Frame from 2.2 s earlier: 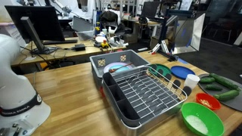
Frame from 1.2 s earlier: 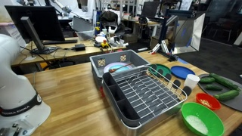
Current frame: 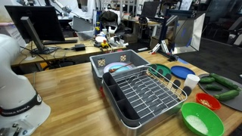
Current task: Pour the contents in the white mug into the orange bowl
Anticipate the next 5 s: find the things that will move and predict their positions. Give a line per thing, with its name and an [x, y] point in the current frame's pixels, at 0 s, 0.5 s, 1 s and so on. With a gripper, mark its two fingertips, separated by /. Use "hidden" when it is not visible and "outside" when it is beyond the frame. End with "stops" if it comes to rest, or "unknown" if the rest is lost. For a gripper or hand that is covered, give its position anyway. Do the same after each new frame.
gripper: outside/[230, 45] [223, 65]/[207, 56] [216, 75]/[201, 65] [216, 74]/[201, 65] [210, 76]/[198, 67] [203, 79]/[194, 70] [200, 81]/[191, 73] [199, 81]/[191, 73] [199, 83]/[190, 75] [195, 82]/[191, 78] [194, 80]/[193, 79]

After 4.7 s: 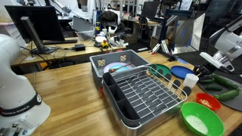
white mug: [191, 81] [190, 78] [196, 76] [204, 78] [212, 82] [220, 85] [226, 90] [228, 94] [227, 94] [228, 94] [232, 93]
tan food pieces: hidden hidden hidden hidden hidden hidden [226, 91] [228, 95] [227, 95] [228, 94] [232, 94]
gripper: [194, 81]/[192, 79] [195, 79]/[194, 78] [202, 79]/[201, 78] [210, 77]/[209, 76] [219, 83]/[217, 82] [228, 83]/[226, 82] [234, 86]/[232, 85] [235, 89]/[232, 88] [233, 90]/[231, 89] [233, 90]/[231, 89] outside/[240, 86]

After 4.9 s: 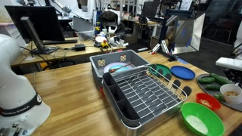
white mug: [231, 94] [235, 92] [233, 94] [229, 93] [226, 93] [226, 94] [230, 96] [230, 95] stops
tan food pieces: [231, 94] [235, 93] [234, 94] [229, 94] [225, 94] [225, 95] [228, 97] [229, 96] stops
gripper: [238, 89]/[236, 88] outside/[240, 84] [240, 87]/[239, 86] [235, 88]/[232, 87] [232, 86]/[229, 86] [232, 87]/[229, 86] [235, 88]/[232, 87] [237, 87]/[234, 87] [234, 88]/[232, 87] [238, 87]/[236, 86] [238, 86]/[236, 85]

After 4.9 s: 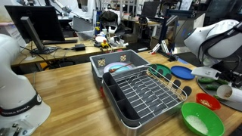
tan food pieces: [228, 94] [228, 95] [225, 96] [224, 97] [223, 97] [222, 97] [219, 98] [219, 98] [219, 97] [220, 95] [219, 95]
gripper: [238, 86]/[236, 85] [236, 86]/[234, 85] [235, 86]/[233, 85] [233, 86]/[231, 86] [234, 85]/[232, 85] [232, 85]/[230, 85] [232, 85]/[231, 85] [232, 84]/[231, 84] [233, 83]/[231, 83] [230, 82]/[229, 82] [229, 81]/[228, 81]

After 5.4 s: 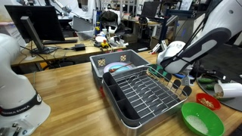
white mug: [229, 90] [229, 90] [230, 89] [231, 87] [231, 87] [231, 86] [231, 85] [228, 84] [226, 82] [216, 74] [203, 67]
tan food pieces: [218, 96] [211, 100] [207, 102] stops
gripper: [229, 80]/[228, 80] [229, 80]/[228, 80] [230, 79]/[229, 79] [231, 77]/[229, 78] [231, 77]/[229, 77] [231, 77]/[229, 77] [233, 74]/[232, 75] [231, 76]/[230, 76] [233, 75]/[231, 75] [225, 68]/[223, 68] [210, 63]/[209, 62]

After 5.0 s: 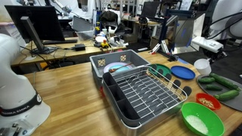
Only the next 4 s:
white mug: [203, 67] [203, 67] [190, 68] [180, 71] [182, 78] [184, 82] stops
gripper: [210, 63]/[209, 62] [210, 63]/[209, 62] [195, 63]/[193, 62] [184, 70]/[182, 69] [186, 77]/[185, 76] [188, 83]/[187, 82] [190, 84]/[185, 82] [198, 80]/[186, 74] [203, 77]/[189, 72]

